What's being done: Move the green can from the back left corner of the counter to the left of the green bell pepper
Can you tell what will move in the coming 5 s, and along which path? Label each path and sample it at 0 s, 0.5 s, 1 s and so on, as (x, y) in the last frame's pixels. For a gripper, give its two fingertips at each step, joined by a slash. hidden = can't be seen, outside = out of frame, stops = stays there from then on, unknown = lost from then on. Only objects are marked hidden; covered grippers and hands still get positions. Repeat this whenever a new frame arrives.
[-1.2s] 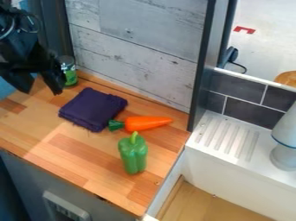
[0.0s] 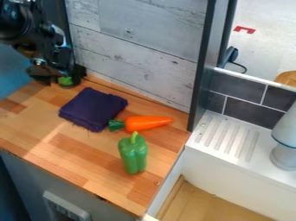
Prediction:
green can: (67, 72) (67, 72) (67, 71) (68, 70) (68, 70) (62, 64) (52, 83) (43, 110) (47, 134) hidden hidden
black robot gripper: (48, 85)/(75, 84) (54, 80)/(79, 75) (55, 81)/(80, 74) (56, 82)/(80, 74) (56, 82)/(78, 74) (53, 77)/(74, 70) (44, 93)/(64, 87) (34, 115)/(55, 109) (38, 140)/(59, 132) (54, 152)/(78, 141) (58, 134)/(83, 123)

